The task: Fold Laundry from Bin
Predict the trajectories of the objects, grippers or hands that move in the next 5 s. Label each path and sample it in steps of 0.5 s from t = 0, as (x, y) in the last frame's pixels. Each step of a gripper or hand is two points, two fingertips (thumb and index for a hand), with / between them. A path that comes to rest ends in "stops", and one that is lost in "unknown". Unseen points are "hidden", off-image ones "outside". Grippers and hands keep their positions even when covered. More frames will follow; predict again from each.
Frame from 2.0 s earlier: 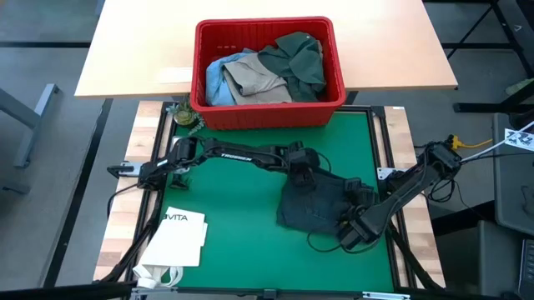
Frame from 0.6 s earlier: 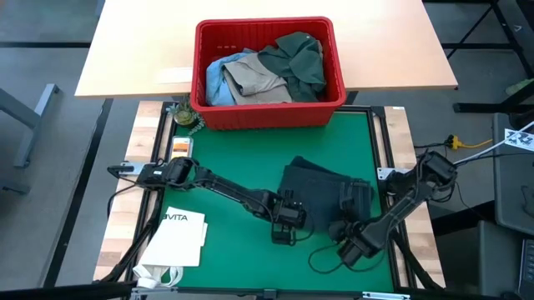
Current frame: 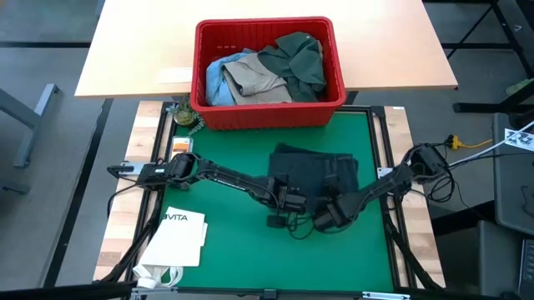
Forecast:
folded dark blue jeans: (313, 175) (305, 172) (296, 168) stops
left gripper: (295, 199)/(297, 196) (290, 200)/(292, 197) (285, 197)/(286, 193) (279, 177)/(282, 172) (274, 157)/(278, 150) (270, 138)/(275, 130) (268, 121)/(275, 113) (271, 115)/(278, 107) (277, 117)/(284, 109) (277, 118)/(284, 109) (266, 114)/(273, 106)
right gripper: (317, 209)/(316, 205) (310, 208)/(310, 204) (303, 203)/(302, 198) (305, 170)/(305, 164) (308, 138)/(308, 129) (310, 110)/(310, 100) (313, 89)/(312, 78) (308, 79)/(307, 66) (304, 81)/(302, 69) (305, 83)/(302, 76) (305, 77)/(303, 72)
human hand: outside outside outside outside outside outside (333, 274)/(348, 266) (326, 265)/(345, 255) (332, 261)/(355, 244) (334, 265)/(353, 247) (338, 266)/(355, 251)

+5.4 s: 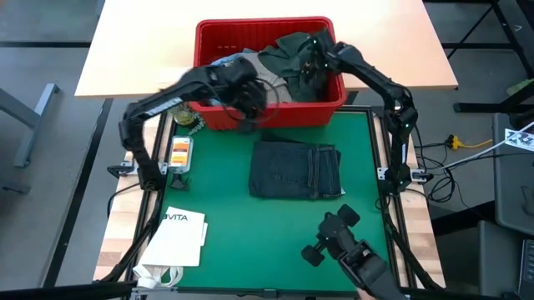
dark green button-up shirt: (297, 65) (296, 66) (292, 69) (300, 92) (310, 114) (314, 142) (320, 160) (330, 181) (330, 197) (329, 210) (325, 212)
left gripper: (257, 112)/(264, 103) (227, 102)/(233, 92) (235, 127)/(239, 119) (249, 144)/(253, 137) (254, 167)/(256, 161) (260, 180)/(263, 173) (262, 180)/(263, 173) (266, 178)/(268, 170) (279, 174)/(281, 166) (290, 171)/(292, 162) (290, 168)/(292, 159)
right gripper: (305, 72)/(304, 68) (310, 54)/(309, 51) (311, 60)/(311, 56) (334, 97)/(333, 93) (361, 142)/(360, 138) (373, 204)/(371, 200) (386, 249)/(384, 245) (405, 288)/(403, 284) (406, 294)/(404, 289) (405, 297)/(404, 292) (399, 293)/(395, 284)

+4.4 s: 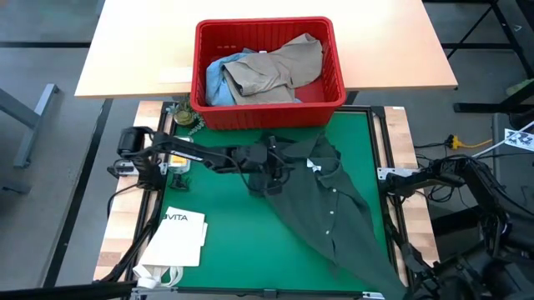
dark green button-up shirt: (330, 209) (325, 212) (325, 212) (325, 212) (325, 212) (325, 216) (325, 219) (325, 219) (325, 219) (325, 224) (317, 216)
left gripper: (290, 172)/(292, 163) (290, 170)/(292, 161) (292, 162)/(294, 150) (292, 163)/(294, 155) (293, 164)/(295, 161) (284, 167)/(285, 163) (275, 170)/(275, 166) (274, 170)/(273, 166) (274, 170)/(274, 166) (271, 184)/(270, 181) (260, 220)/(260, 217)
right gripper: (406, 298)/(405, 292) (402, 297)/(399, 288) (389, 277)/(381, 265) (368, 228)/(362, 216) (346, 178)/(342, 167) (341, 180)/(338, 168) (336, 182)/(334, 170) (339, 180)/(336, 171) (334, 181)/(333, 175) (332, 176)/(331, 171) (319, 152)/(318, 147)

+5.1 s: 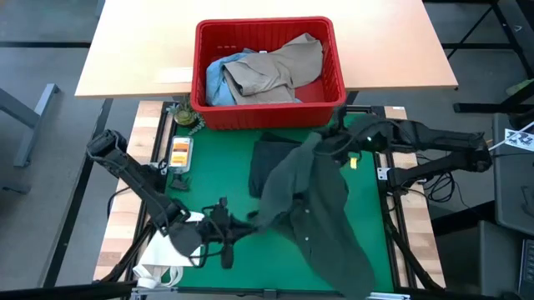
dark green button-up shirt: (315, 214) (300, 208) (294, 206) stops
left gripper: (258, 228)/(257, 225) (244, 249)/(244, 246) (239, 254)/(238, 251) (236, 254)/(235, 250) (234, 255)/(233, 249) (235, 257)/(233, 247) (236, 256)/(235, 245) (231, 265)/(230, 252) (231, 258)/(230, 247) (231, 253)/(230, 242) (232, 251)/(231, 240)
right gripper: (315, 146)/(315, 141) (274, 135)/(273, 131) (255, 134)/(254, 130) (252, 135)/(251, 131) (252, 134)/(251, 129) (256, 135)/(254, 128) (273, 146)/(270, 135) (306, 157)/(304, 146) (319, 190)/(316, 179) (325, 210)/(323, 199) (324, 210)/(321, 201)

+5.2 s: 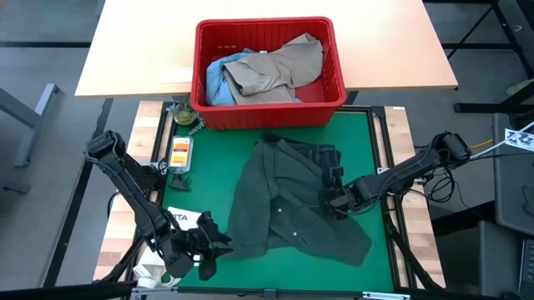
dark green button-up shirt: (293, 208) (295, 204) (300, 195) (303, 191) (305, 187) stops
left gripper: (233, 250)/(232, 239) (236, 247)/(235, 236) (244, 238)/(241, 227) (258, 240)/(255, 229) (272, 242)/(270, 231) (278, 249)/(276, 236) (282, 252)/(282, 240) (280, 247)/(280, 238) (278, 242)/(278, 236) (278, 237)/(277, 233) (277, 225)/(275, 222)
right gripper: (323, 211)/(320, 202) (321, 196)/(320, 192) (316, 164)/(315, 160) (313, 150)/(312, 146) (310, 136)/(309, 132) (310, 137)/(309, 133) (311, 141)/(310, 136) (311, 157)/(310, 150) (312, 174)/(310, 164) (315, 202)/(312, 190) (321, 229)/(316, 219)

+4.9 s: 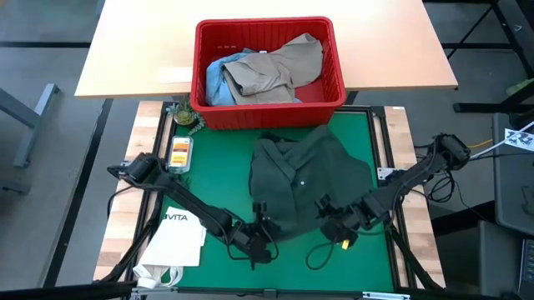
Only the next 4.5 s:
left gripper: (279, 228)/(278, 225) (267, 212)/(265, 209) (261, 212)/(259, 208) (260, 212)/(258, 208) (260, 213)/(258, 209) (260, 213)/(258, 209) (258, 211)/(255, 207) stops
right gripper: (321, 229)/(316, 219) (321, 229)/(316, 219) (317, 231)/(313, 222) (312, 224)/(310, 221) (301, 201)/(299, 197) (294, 166)/(293, 162) (295, 147)/(295, 142) (299, 143)/(298, 139) (303, 186)/(301, 182) (309, 230)/(306, 226)

